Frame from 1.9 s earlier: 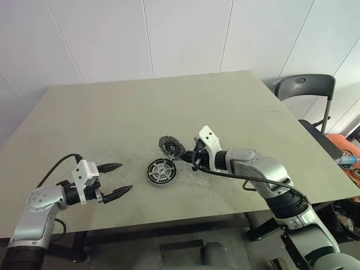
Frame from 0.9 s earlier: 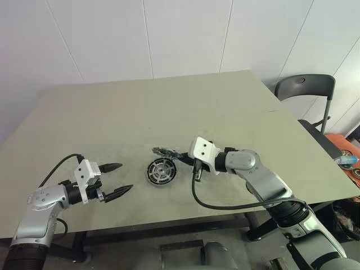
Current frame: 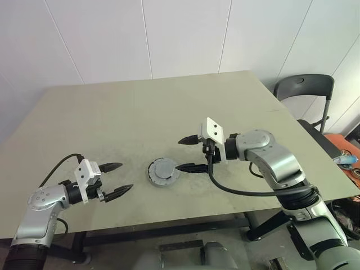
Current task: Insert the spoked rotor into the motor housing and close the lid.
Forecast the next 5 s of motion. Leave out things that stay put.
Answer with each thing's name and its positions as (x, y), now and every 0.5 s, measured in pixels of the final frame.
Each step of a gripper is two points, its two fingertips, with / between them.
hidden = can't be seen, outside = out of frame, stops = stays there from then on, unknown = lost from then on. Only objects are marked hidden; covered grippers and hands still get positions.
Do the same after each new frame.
round gray motor lid: (164, 170) (164, 170) (164, 170) (162, 170) (158, 169) stops
left gripper: (123, 164)/(134, 184) (122, 169)/(133, 190) (123, 174)/(135, 194) (122, 173)/(134, 194) (122, 172)/(134, 192) (122, 174)/(134, 194) (121, 177)/(134, 196) (120, 177)/(133, 197) stops
right gripper: (178, 143)/(175, 168) (157, 155)/(161, 180) (157, 160)/(164, 183) (157, 159)/(162, 181) (154, 159)/(158, 177) (154, 158)/(157, 177) (153, 159)/(156, 176) stops

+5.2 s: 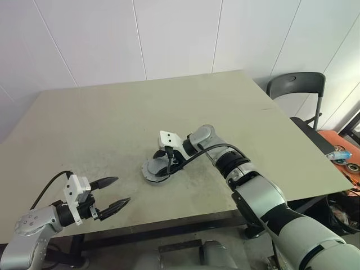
left gripper: (119, 178)/(130, 198) (119, 178)/(131, 197) (119, 177)/(131, 196) (119, 176)/(132, 196) (122, 172)/(133, 189) (125, 168)/(136, 180) (138, 165)/(143, 171) (147, 164)/(150, 165) stops
right gripper: (153, 157)/(155, 175) (153, 158)/(155, 175) (153, 158)/(155, 176) (154, 158)/(156, 176) (154, 158)/(157, 176) (155, 158)/(157, 176) (155, 158)/(157, 176) (155, 159)/(157, 176) (157, 154)/(158, 174) (170, 150)/(169, 151) (173, 159)/(186, 167)

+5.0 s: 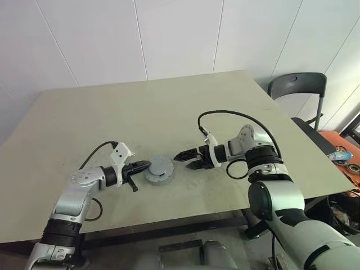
round gray motor lid: (159, 169) (159, 169) (158, 168) (156, 167) (155, 165) (159, 149) (145, 154) (144, 157) (144, 158) (124, 146) (84, 134)
motor housing with spoked rotor: (159, 172) (159, 171) (158, 171) (156, 169) (155, 168) (159, 152) (146, 156) (145, 159) (145, 160) (125, 148) (85, 138)
left gripper: (148, 162)/(152, 163) (148, 162)/(151, 163) (148, 162)/(151, 163) (143, 160)/(145, 161) (127, 157)/(128, 155) (124, 162)/(123, 154) (132, 158)/(133, 147) (134, 163)/(137, 151) (137, 166)/(140, 155) (120, 154)/(121, 143) (84, 141)/(81, 131)
right gripper: (173, 159)/(186, 167) (166, 160)/(176, 168) (165, 162)/(173, 169) (166, 162)/(170, 168) (166, 160)/(170, 166) (170, 145)/(173, 151) (157, 146)/(163, 152) (156, 148)/(163, 156) (155, 148)/(163, 158) (169, 145)/(169, 156) (183, 141)/(174, 154)

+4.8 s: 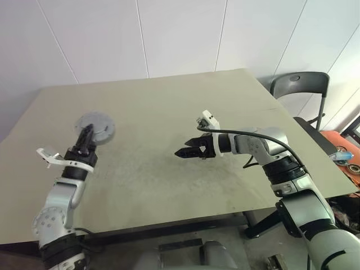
round gray motor lid: (95, 127) (69, 146) (76, 150) (84, 153) (90, 157) (84, 159) stops
motor housing with spoked rotor: (96, 130) (70, 150) (78, 153) (85, 157) (91, 160) (84, 163) stops
left gripper: (94, 134)/(92, 124) (69, 152)/(64, 143) (75, 154)/(79, 148) (80, 157)/(93, 152) (83, 152)/(110, 145) (116, 144)/(135, 156) (123, 144)/(139, 159) (114, 138)/(133, 151) (114, 140)/(132, 152) (113, 138)/(132, 151) (114, 136)/(133, 149)
right gripper: (184, 143)/(174, 154) (180, 136)/(173, 154) (181, 138)/(175, 157) (182, 139)/(177, 160) (184, 138)/(179, 158) (204, 140)/(197, 158) (205, 138)/(199, 156) (204, 137)/(196, 155) stops

